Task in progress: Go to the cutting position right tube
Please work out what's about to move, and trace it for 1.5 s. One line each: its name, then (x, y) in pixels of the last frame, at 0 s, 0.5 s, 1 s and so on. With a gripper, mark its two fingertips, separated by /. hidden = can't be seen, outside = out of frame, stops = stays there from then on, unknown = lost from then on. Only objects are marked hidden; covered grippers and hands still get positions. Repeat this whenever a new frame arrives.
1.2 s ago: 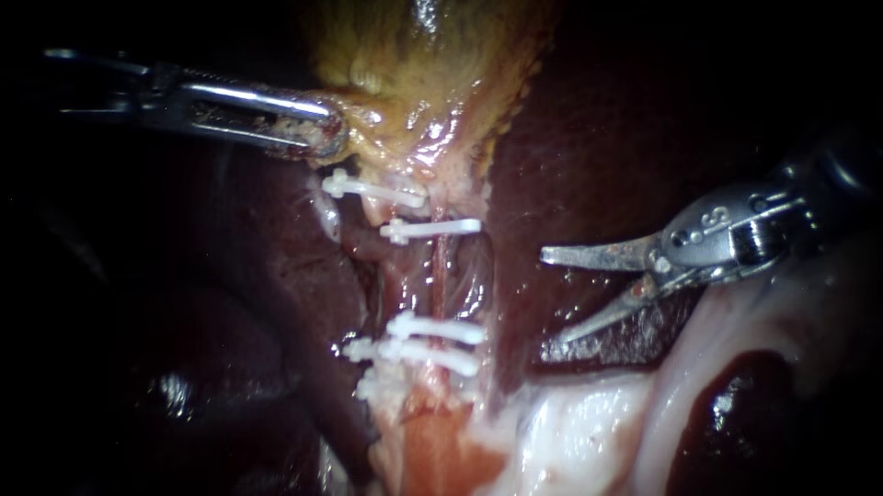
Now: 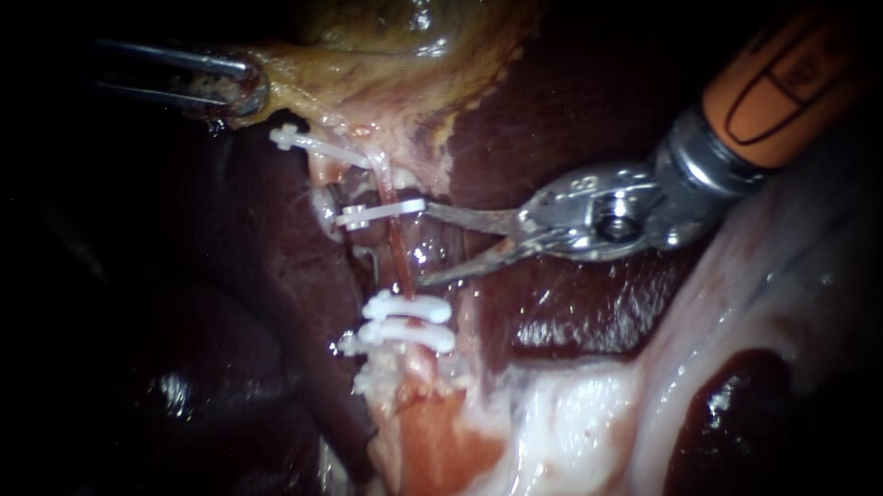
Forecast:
thin red tube: (399, 254) (399, 254) (388, 258) (368, 267)
white surgical clip: (381, 212) (381, 212) (373, 222) (356, 237)
white surgical clip: (407, 307) (407, 307) (397, 324) (384, 344)
white surgical clip: (404, 335) (406, 335) (399, 349) (388, 365)
right gripper: (422, 205)/(417, 282) (346, 236)/(339, 302) (313, 266)/(310, 329) (279, 292)/(284, 358)

